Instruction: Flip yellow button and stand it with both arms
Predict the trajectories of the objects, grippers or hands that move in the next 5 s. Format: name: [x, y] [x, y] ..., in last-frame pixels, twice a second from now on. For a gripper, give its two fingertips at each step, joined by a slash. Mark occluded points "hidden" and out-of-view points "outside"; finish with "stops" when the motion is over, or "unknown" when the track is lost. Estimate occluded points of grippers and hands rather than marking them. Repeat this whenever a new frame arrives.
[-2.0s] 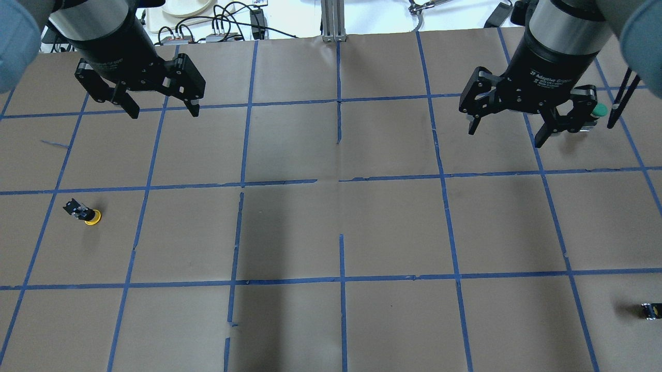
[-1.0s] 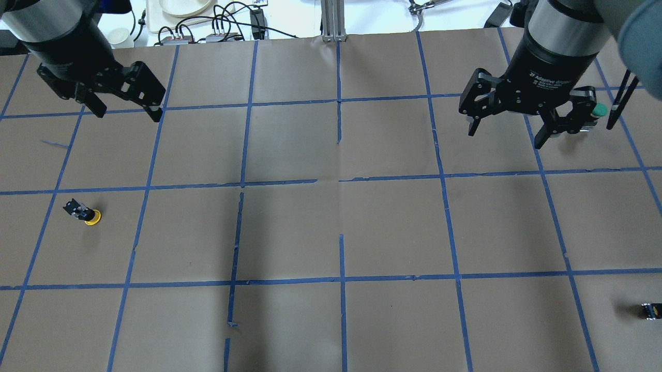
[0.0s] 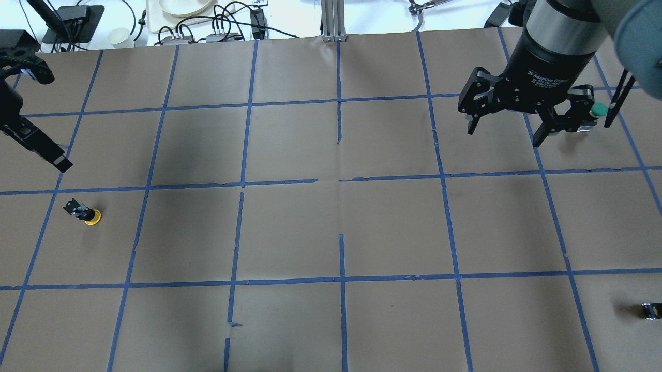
yellow push button: [83, 213] [83, 213] [83, 213] [83, 213] [83, 213] [83, 213] [83, 213] [83, 213] [84, 202] [106, 176] [198, 146]
robot's left gripper: [38, 149]/[66, 167] [37, 166]/[61, 191] [44, 180]/[66, 204] [53, 183]/[74, 209] [61, 185]/[80, 210] [67, 193]/[86, 218] [68, 197]/[86, 220] [71, 200]/[84, 216] [70, 193]/[79, 204] [102, 161]/[110, 171] [203, 131]/[215, 134]
robot's right gripper: [474, 128]/[532, 139] [474, 127]/[532, 139] [477, 126]/[536, 138] [477, 127]/[535, 139] [476, 127]/[535, 139] [475, 124]/[533, 138] [470, 121]/[527, 139] [470, 121]/[526, 139] [470, 122]/[526, 140] [466, 117]/[520, 140] [440, 81]/[476, 126]

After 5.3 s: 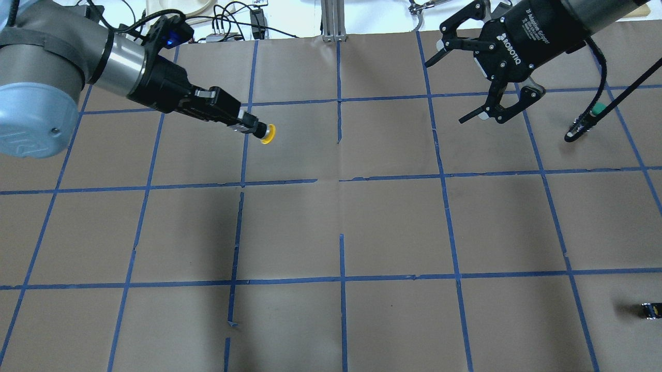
yellow push button: [254, 128] [312, 84] [354, 44] [354, 39] [354, 36] [354, 36] [353, 38] [353, 39] [352, 36] [393, 37] [442, 68]
robot's left gripper: [264, 118]/[276, 114] [325, 84]/[335, 67] [343, 54]/[349, 29] [344, 47]/[349, 22] [344, 46]/[349, 20] [344, 45]/[349, 19] [345, 45]/[349, 19] [345, 46]/[349, 20] [338, 58]/[346, 9] [323, 68]/[336, 11] [289, 93]/[318, 55]
robot's right gripper: [427, 65]/[455, 116] [403, 52]/[425, 108] [394, 33]/[409, 93] [388, 13]/[400, 79] [380, 9]/[392, 79] [369, 16]/[381, 84] [365, 25]/[375, 78] [365, 35]/[371, 68] [365, 32]/[370, 63] [390, 24]/[394, 55] [450, 53]/[458, 78]

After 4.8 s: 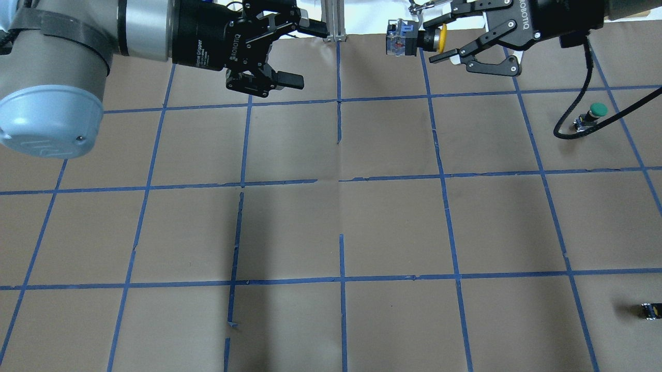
yellow push button: [416, 38] [464, 93] [489, 122] [555, 138] [581, 147] [609, 166] [618, 181] [618, 189] [617, 195] stops
robot's left gripper: [307, 80]/[329, 33] [271, 106]/[305, 76] [233, 125]/[275, 108] [183, 123]/[233, 114] [165, 117]/[218, 113] [164, 118]/[216, 116] [164, 119]/[217, 117] [165, 118]/[217, 117] [165, 119]/[217, 117] [163, 116]/[215, 115] [156, 116]/[208, 119]
robot's right gripper: [424, 29]/[428, 58] [472, 80]/[485, 101] [498, 112]/[516, 126] [554, 124]/[574, 135] [602, 129]/[624, 136] [621, 145]/[641, 153] [621, 167]/[641, 175] [620, 173]/[640, 180] [619, 177]/[638, 184] [624, 180]/[644, 187] [623, 178]/[659, 192]

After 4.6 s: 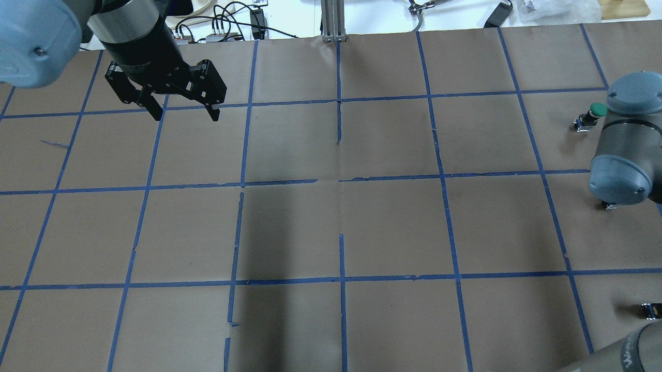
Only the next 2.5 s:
robot's right gripper: [624, 180]/[646, 188] [622, 177]/[660, 191] [611, 158]/[657, 175] [581, 120]/[632, 135] [507, 98]/[562, 106] [470, 113]/[531, 119]

